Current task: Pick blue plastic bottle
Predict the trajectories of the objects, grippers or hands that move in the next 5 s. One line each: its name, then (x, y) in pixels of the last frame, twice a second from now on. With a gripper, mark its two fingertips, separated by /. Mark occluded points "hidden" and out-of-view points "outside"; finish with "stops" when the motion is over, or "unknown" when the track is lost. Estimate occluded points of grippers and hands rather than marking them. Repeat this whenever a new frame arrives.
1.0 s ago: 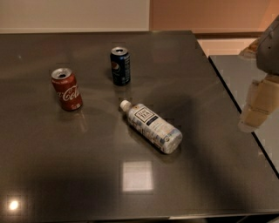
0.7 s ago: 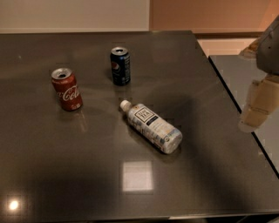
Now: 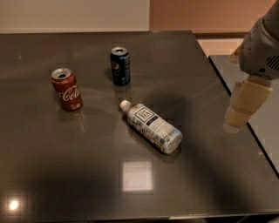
plastic tea bottle with blue and white label: (153, 128) (153, 128) (153, 128) (153, 128) (153, 128) (153, 128) (153, 128) (153, 126) (154, 121) (160, 112) (159, 118)
robot gripper: (230, 130)/(229, 61) (205, 134)/(211, 71) (180, 135)/(194, 77) (156, 135)/(175, 82) (135, 137)/(157, 89) (130, 140)/(152, 97) (132, 144)/(153, 106) (140, 140)/(153, 114) (146, 132)/(154, 114) (154, 125)/(161, 106) (156, 133)/(160, 109)

